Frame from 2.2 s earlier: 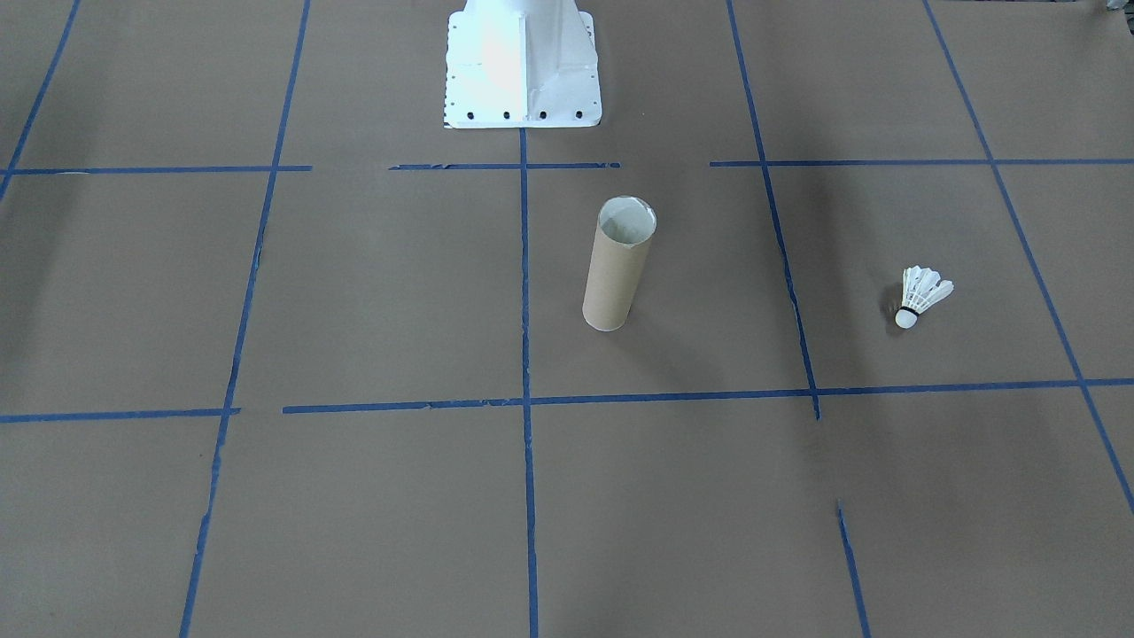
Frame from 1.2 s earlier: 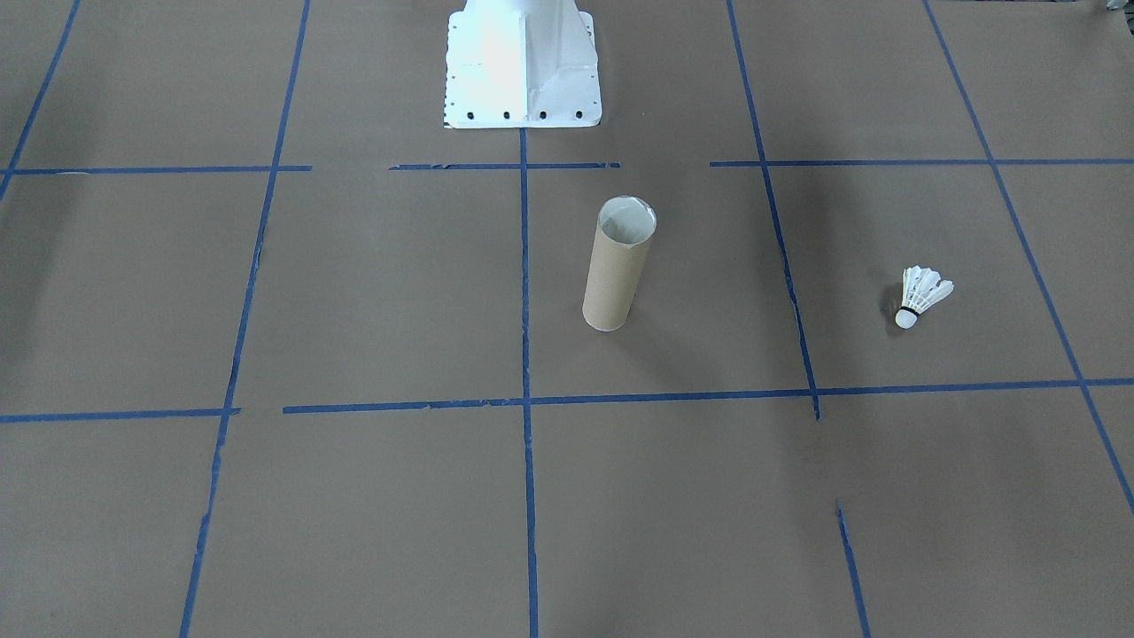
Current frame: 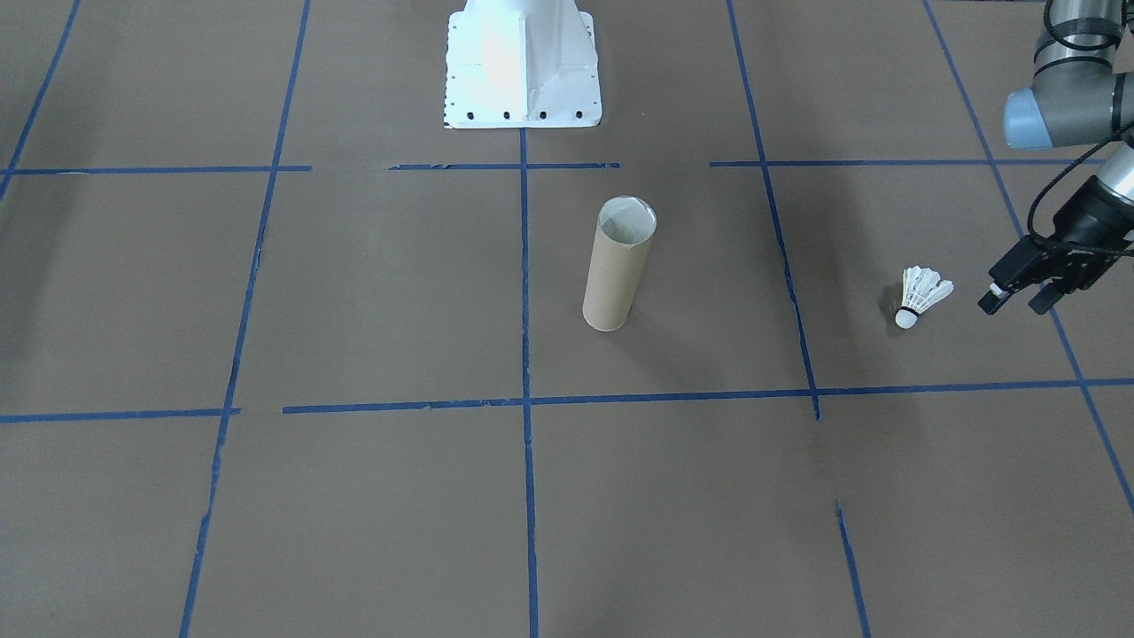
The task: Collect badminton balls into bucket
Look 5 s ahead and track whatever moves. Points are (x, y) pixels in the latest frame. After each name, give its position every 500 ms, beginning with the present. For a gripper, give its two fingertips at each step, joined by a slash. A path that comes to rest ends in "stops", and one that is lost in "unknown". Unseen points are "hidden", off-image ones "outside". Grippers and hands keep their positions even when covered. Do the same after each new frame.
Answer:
white shuttlecock: (920, 294) (920, 294) (920, 294) (918, 293) (914, 290) (909, 286) (903, 274) (889, 227) (870, 180) (840, 144) (827, 144)
black two-finger gripper: (987, 310)/(1037, 310) (964, 300)/(999, 299) (941, 290)/(961, 287) (921, 281)/(930, 278) (913, 280)/(921, 276) (905, 278)/(912, 274) (896, 267)/(903, 264) (883, 218)/(890, 216) (864, 171)/(871, 169) (832, 133)/(839, 130) (816, 131)/(823, 130)

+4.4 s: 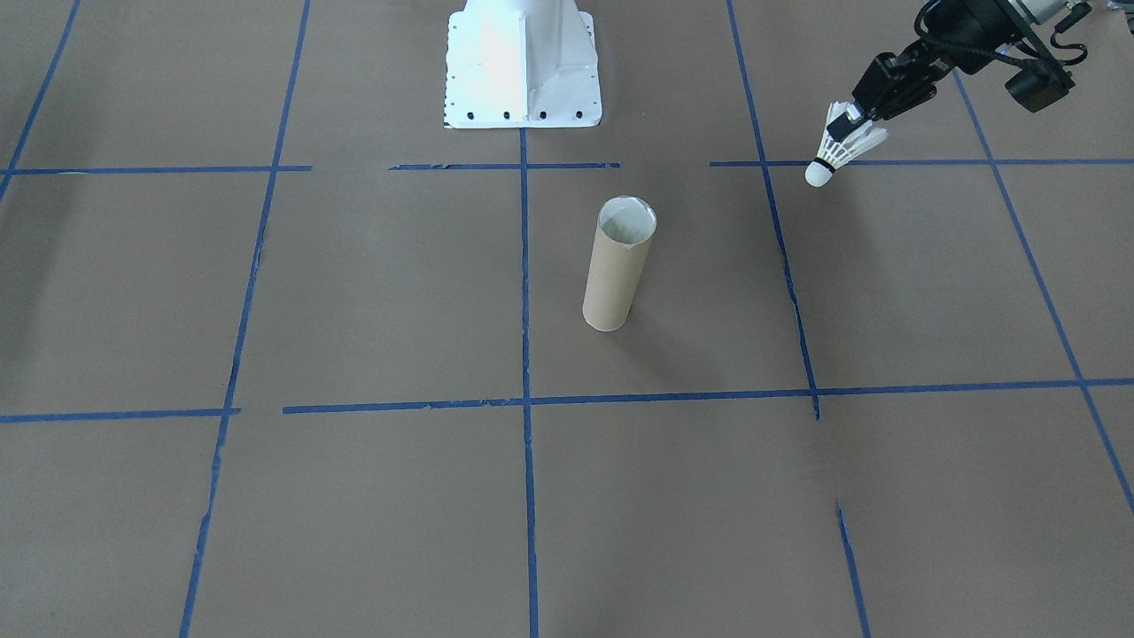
white shuttlecock: (842, 144) (829, 144) (814, 144) (771, 149) (728, 153) (685, 158) (664, 168) (644, 179) (634, 203) (626, 223) (626, 223)
black two-finger gripper: (835, 133)/(842, 129) (818, 131)/(825, 130) (800, 130)/(807, 131) (753, 135)/(760, 136) (706, 140)/(714, 141) (660, 146)/(668, 146) (642, 154)/(650, 154) (624, 162)/(634, 162) (612, 168)/(635, 171) (605, 176)/(645, 183) (634, 191)/(700, 205)

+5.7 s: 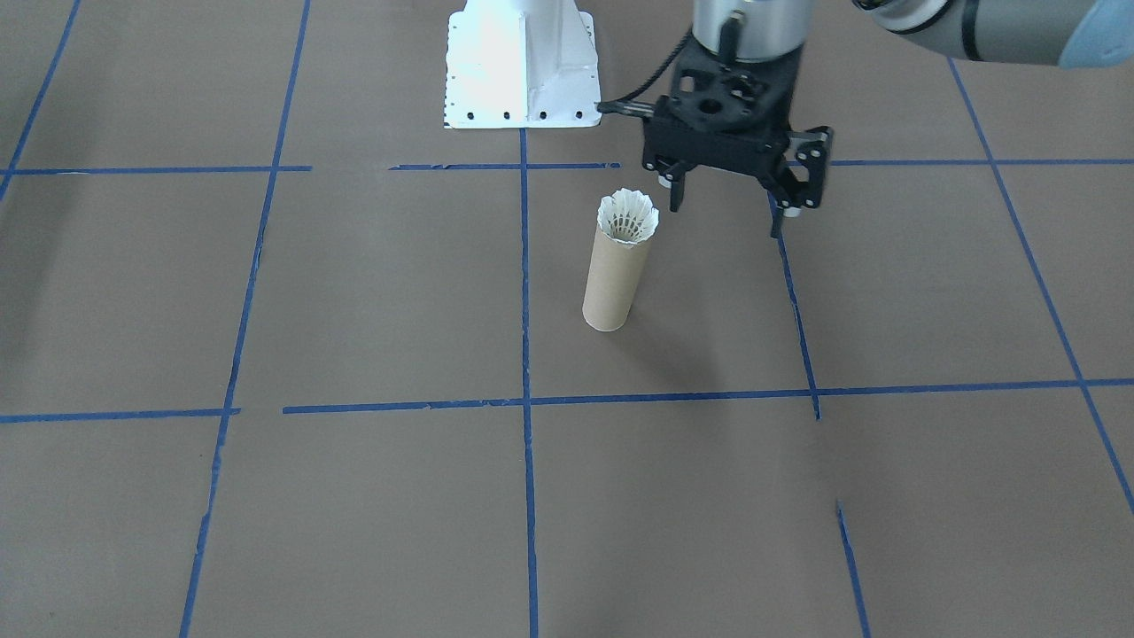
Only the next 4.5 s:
black two-finger gripper: (673, 211)/(774, 236) (784, 267)/(883, 301) outside outside outside outside outside outside outside outside

